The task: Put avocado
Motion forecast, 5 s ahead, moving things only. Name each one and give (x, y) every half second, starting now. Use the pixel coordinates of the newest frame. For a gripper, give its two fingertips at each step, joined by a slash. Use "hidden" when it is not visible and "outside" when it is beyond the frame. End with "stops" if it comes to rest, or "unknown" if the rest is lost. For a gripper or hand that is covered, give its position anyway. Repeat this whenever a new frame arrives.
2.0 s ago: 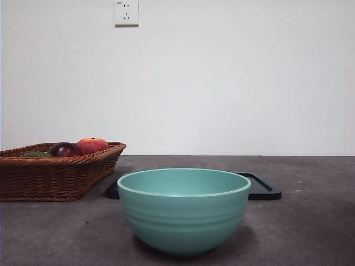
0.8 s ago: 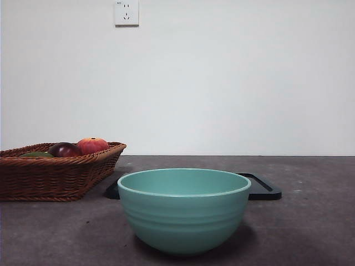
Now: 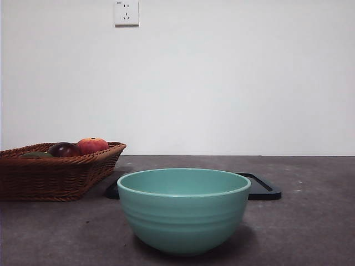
green avocado: (36, 167) (36, 167) (36, 167) (36, 167) (36, 167) (36, 167) (36, 167) (26, 167) (23, 134) (46, 58) (136, 66)
left gripper: outside outside outside outside (0, 58)/(39, 39) (3, 123)/(53, 107) (13, 171)/(65, 163) (12, 183)/(49, 177) (16, 150)/(52, 144) (47, 86)/(84, 69) (140, 104)/(181, 78)

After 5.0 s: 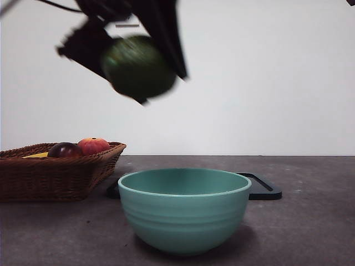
green avocado: (140, 67) (171, 169) (177, 193) (194, 209) (187, 209) (190, 210) (190, 210) (191, 210) (197, 210) (180, 202) hidden
teal bowl: (184, 211) (184, 211) (184, 211) (186, 212) (186, 212) (186, 212) (186, 212) (186, 212) (186, 212) (178, 205) (182, 144)
left gripper: (144, 105)/(185, 79) (161, 196)/(212, 184) (163, 219)/(217, 210) (176, 190)/(247, 185) outside outside outside outside outside outside outside
right gripper: outside outside outside outside outside outside (317, 40)/(352, 78) (212, 118)/(270, 144) (213, 181)/(258, 192) (215, 189)/(228, 193) (210, 142)/(215, 143)

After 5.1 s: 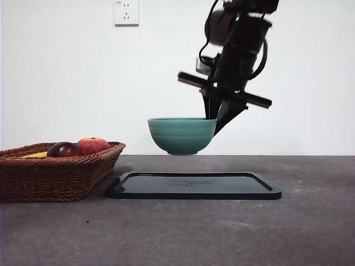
teal bowl: (183, 136) (183, 167) stops
right gripper: (210, 135)/(214, 136) (207, 164)/(225, 169) (236, 76)/(287, 76) outside outside outside outside outside outside outside outside

